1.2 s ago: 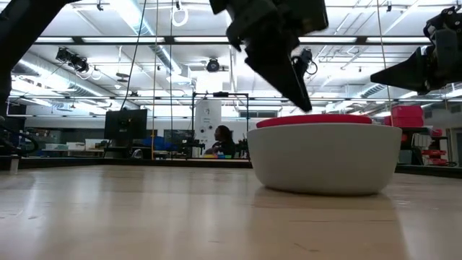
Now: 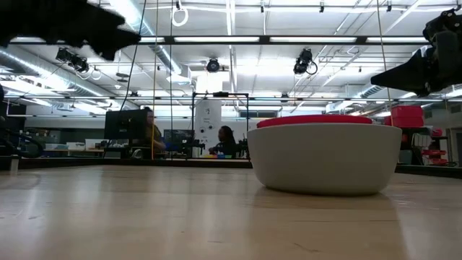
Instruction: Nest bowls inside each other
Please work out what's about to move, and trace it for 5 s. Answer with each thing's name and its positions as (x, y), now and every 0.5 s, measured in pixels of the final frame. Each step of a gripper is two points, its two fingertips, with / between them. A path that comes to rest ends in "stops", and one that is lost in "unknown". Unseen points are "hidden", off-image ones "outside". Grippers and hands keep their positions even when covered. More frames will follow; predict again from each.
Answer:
robot's left gripper: (143, 37)/(129, 21) (116, 67)/(98, 54) (113, 76)/(100, 64) (115, 72)/(103, 60) (116, 72)/(104, 60) (118, 75)/(110, 64) (113, 70)/(97, 59) (93, 36)/(55, 16) (107, 50)/(80, 29) (111, 57)/(87, 38) (122, 63)/(106, 48)
robot's right gripper: (371, 80)/(371, 81) (377, 77)/(377, 78) (397, 42)/(395, 43) (408, 42)/(405, 43) (362, 70)/(361, 70) (377, 64)/(374, 65) stops

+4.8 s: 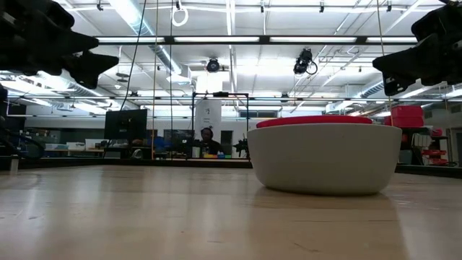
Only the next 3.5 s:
robot's left gripper: (118, 63)/(100, 46) (124, 64)/(110, 50) (123, 66)/(108, 54) stops

